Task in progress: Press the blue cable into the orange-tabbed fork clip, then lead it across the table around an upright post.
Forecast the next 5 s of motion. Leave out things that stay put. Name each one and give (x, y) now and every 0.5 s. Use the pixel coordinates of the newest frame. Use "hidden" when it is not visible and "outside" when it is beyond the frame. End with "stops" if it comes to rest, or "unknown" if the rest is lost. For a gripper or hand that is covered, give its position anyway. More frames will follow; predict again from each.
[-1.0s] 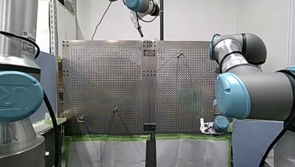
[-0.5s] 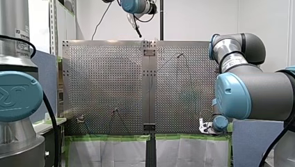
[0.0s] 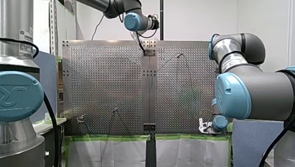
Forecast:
robot's left gripper: (156, 23) (155, 34) (152, 45) (147, 59) (141, 72) (138, 90) stops

